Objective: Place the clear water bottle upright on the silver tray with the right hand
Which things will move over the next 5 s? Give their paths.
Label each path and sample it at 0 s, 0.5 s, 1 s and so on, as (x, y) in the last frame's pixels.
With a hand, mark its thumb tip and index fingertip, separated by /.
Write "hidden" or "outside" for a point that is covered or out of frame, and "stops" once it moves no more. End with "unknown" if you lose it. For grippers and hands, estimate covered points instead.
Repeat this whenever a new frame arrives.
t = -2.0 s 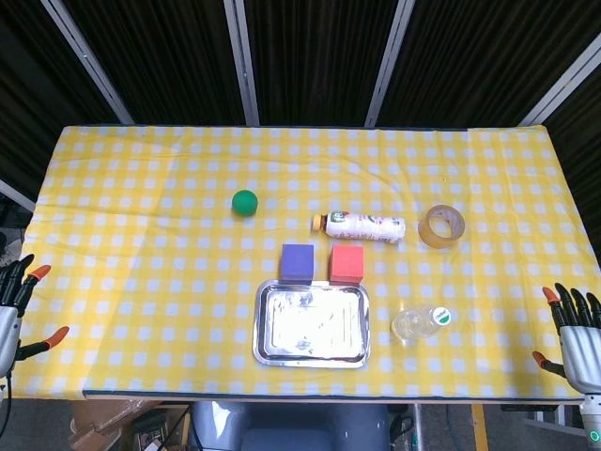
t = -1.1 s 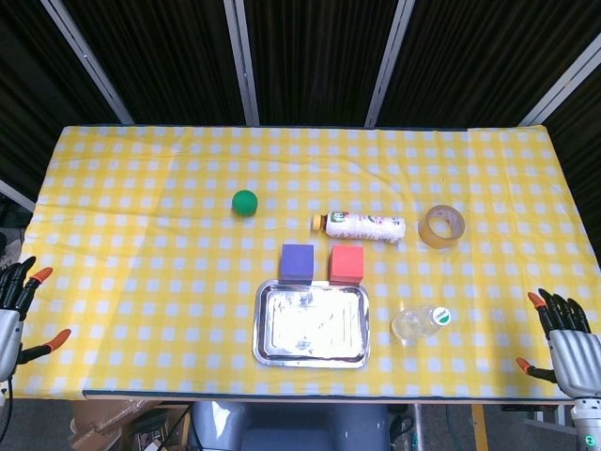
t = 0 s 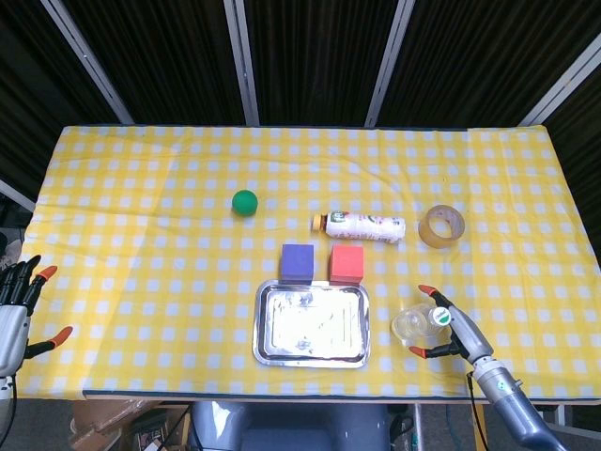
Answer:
clear water bottle: (418, 323) (418, 323) (414, 324) (417, 323) (421, 320) (420, 314) (415, 297) (391, 308) (362, 313) (370, 299) (392, 272)
right robot hand: (409, 349)/(419, 287) (401, 344)/(410, 285) (396, 349)/(397, 290) (399, 333)/(400, 308) (400, 324)/(403, 310) (398, 318)/(401, 304) (392, 302)/(396, 286) (367, 315)/(370, 298) (338, 321)/(342, 305) (344, 309)/(346, 289) (362, 283)/(364, 262)

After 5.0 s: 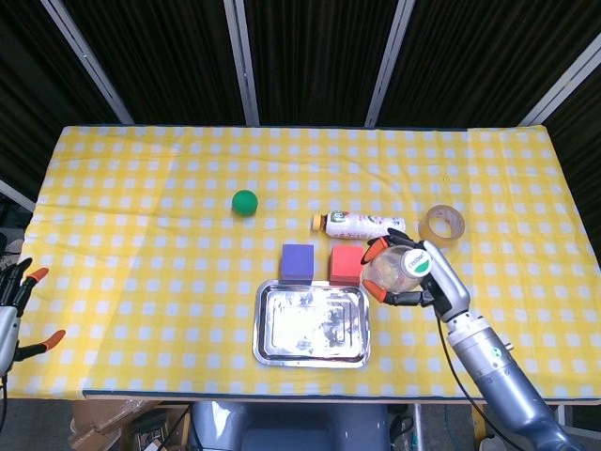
clear water bottle: (393, 270) (377, 304) (381, 309) (403, 282) (394, 314) (374, 327) (456, 316) (438, 322) (373, 326) (403, 321) (420, 322)
right robot hand: (363, 281)/(365, 260) (352, 312)/(355, 294) (357, 318)/(358, 300) (372, 296)/(373, 275) (366, 326)/(368, 308) (350, 337)/(351, 320) (430, 322)/(433, 306) (413, 329)/(414, 311) (350, 335)/(351, 317) (379, 329)/(381, 312) (395, 330)/(397, 313)

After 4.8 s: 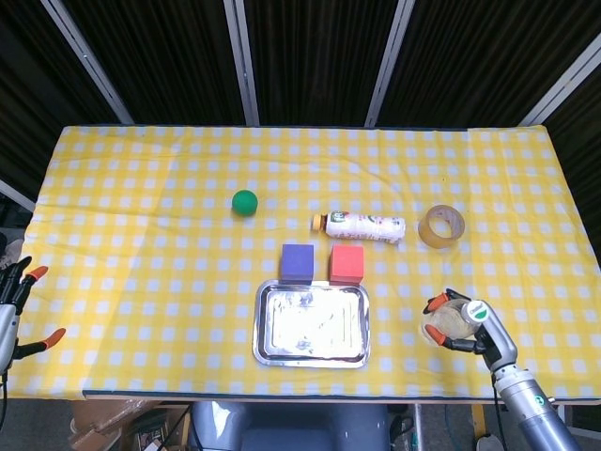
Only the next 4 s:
clear water bottle: (452, 319) (383, 325) (330, 327) (338, 319) (328, 333) (322, 339) stops
left robot hand: (65, 329)/(47, 267) (64, 328)/(46, 266) (63, 328)/(45, 266) (63, 328)/(46, 266) (66, 329)/(50, 267) (67, 330)/(51, 268) (69, 331)/(54, 269) stops
right robot hand: (426, 326)/(429, 309) (359, 334)/(361, 318) (306, 337)/(309, 322) (316, 323)/(320, 309) (304, 350)/(310, 305) (307, 361)/(313, 300) (371, 369)/(373, 297) (455, 381)/(450, 307) (501, 354)/(507, 292)

